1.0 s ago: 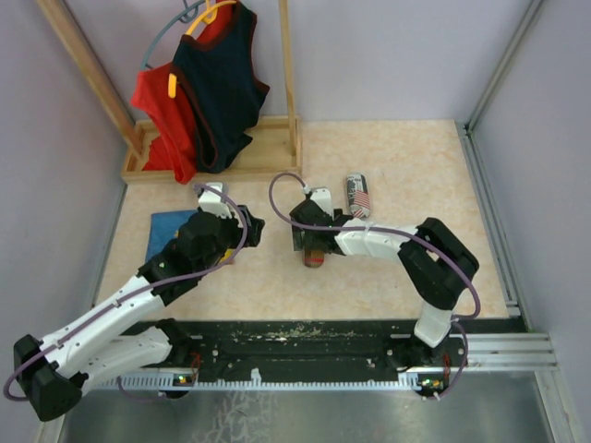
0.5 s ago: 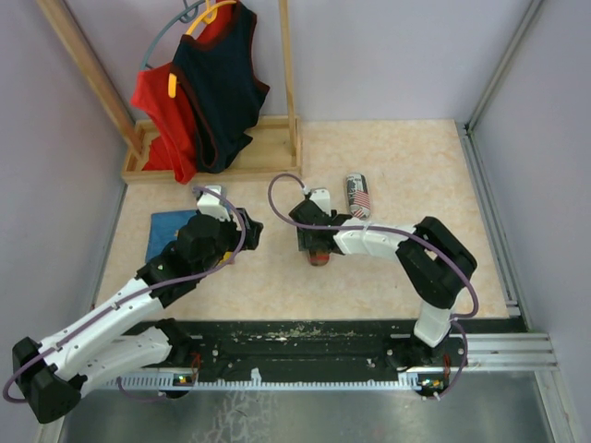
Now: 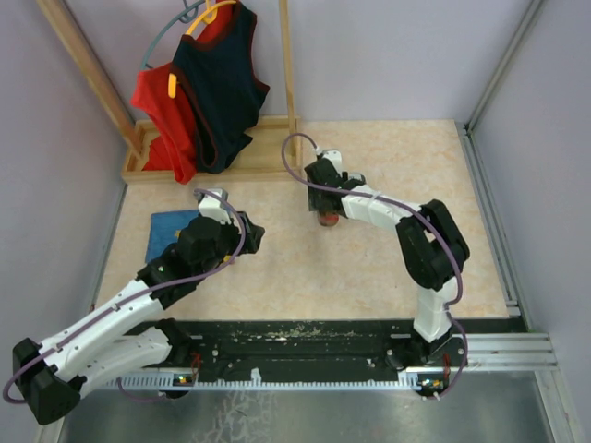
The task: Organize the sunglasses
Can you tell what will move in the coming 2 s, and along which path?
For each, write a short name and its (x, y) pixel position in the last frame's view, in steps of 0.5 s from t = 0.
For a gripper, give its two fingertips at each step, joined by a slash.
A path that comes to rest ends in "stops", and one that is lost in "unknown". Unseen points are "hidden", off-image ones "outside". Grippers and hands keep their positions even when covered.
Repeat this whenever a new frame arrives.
robot's left gripper: (240, 228)/(263, 229) (239, 230)/(262, 230) (238, 231)/(261, 231) (231, 224)/(261, 225) (216, 216)/(248, 215)
robot's right gripper: (317, 204)/(335, 202) (316, 203)/(334, 201) (311, 201)/(336, 198) (312, 186)/(341, 181) (377, 200)/(413, 194)

